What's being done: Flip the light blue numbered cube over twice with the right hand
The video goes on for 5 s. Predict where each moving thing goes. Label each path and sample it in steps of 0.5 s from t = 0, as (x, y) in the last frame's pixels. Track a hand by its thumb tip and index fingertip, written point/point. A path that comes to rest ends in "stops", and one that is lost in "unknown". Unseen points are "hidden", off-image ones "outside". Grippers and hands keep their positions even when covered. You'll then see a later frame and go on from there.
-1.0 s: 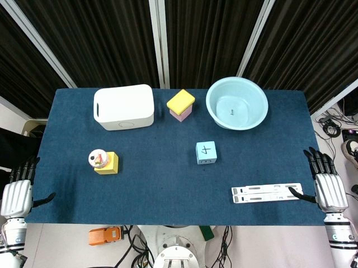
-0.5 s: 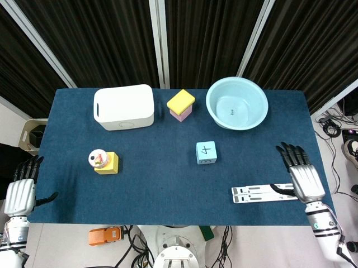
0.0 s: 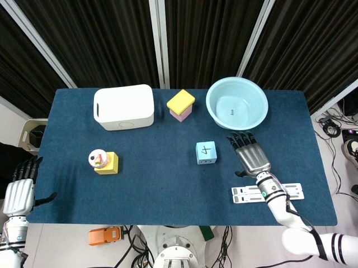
light blue numbered cube: (206, 152) (206, 152) (205, 152) (202, 152) (193, 150) (192, 152) (194, 156) stops
right robot hand: (235, 173)/(227, 137) (209, 168)/(200, 136) (203, 165)/(196, 134) (200, 162)/(194, 137) (191, 160)/(189, 136) (192, 161)/(193, 138) (194, 166)/(193, 137) (202, 168)/(199, 134) (202, 168)/(205, 132) (191, 167)/(195, 135) (190, 167)/(192, 140)

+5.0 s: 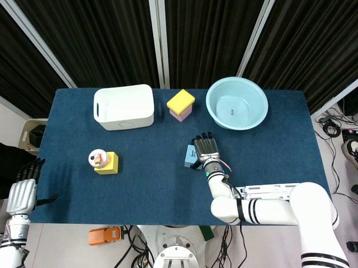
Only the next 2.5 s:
light blue numbered cube: (195, 157) (188, 154) (184, 154) (193, 150) (194, 152) (201, 154)
right robot hand: (190, 167)/(192, 140) (183, 164)/(185, 140) (181, 164)/(182, 139) (191, 159)/(192, 136) (192, 161)/(193, 138) (200, 162)/(200, 133)

